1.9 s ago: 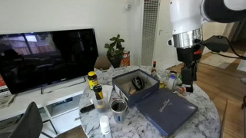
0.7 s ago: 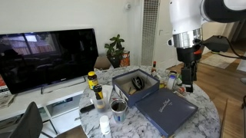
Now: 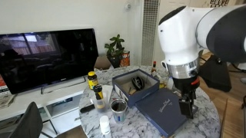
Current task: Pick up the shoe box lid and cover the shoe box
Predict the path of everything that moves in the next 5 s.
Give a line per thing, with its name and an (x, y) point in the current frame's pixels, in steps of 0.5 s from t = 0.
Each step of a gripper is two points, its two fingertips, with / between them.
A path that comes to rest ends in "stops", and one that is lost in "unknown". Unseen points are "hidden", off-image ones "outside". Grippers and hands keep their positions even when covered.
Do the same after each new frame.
gripper: (193, 99)/(190, 117) (187, 111)/(182, 130) (183, 112)/(177, 130) (175, 117)/(169, 133) (177, 117)/(171, 134) (181, 120)/outside (174, 124)/outside (173, 124)/outside (170, 123)/outside (168, 122)/(160, 136) (168, 121)/(160, 135)

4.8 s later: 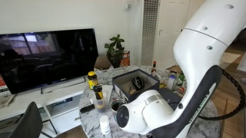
dark blue shoe box lid: (166, 109) (166, 109) (166, 109) (166, 109) (166, 108) (166, 106) (166, 103) (167, 100) (168, 96) (170, 93) (167, 91)
gripper: (168, 121)/(160, 135) (167, 121)/(159, 134) (167, 120)/(159, 133) (168, 118)/(160, 131) (167, 120)/(163, 129) (169, 116)/(166, 122) (172, 112)/(170, 116) (175, 108)/(175, 109) (185, 99)/(185, 99) (189, 94)/(189, 94) (184, 92)/(184, 93)

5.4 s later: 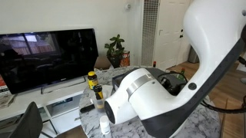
dark blue shoe box lid: (158, 88) (147, 84) (139, 81) (135, 79) (132, 79) stops
gripper: (170, 86)/(170, 86) (156, 80)/(156, 81) (148, 78)/(148, 79) (145, 78)/(145, 78) (142, 78)/(141, 79) (139, 79)/(139, 80) (137, 80)/(136, 81) (135, 80)/(134, 82) (134, 80)/(133, 82) (134, 79)/(132, 84) (134, 78)/(130, 86)

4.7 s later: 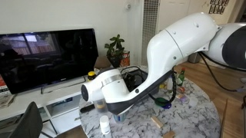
gripper: (134, 78)/(131, 85) (134, 77)/(129, 88) (133, 78)/(128, 90) (133, 75)/(126, 86) (133, 72)/(126, 84) (132, 70)/(122, 79) (130, 74)/(119, 79) (133, 76)/(121, 78) (138, 82)/(125, 84) (140, 86)/(128, 88) (140, 84)/(127, 85)

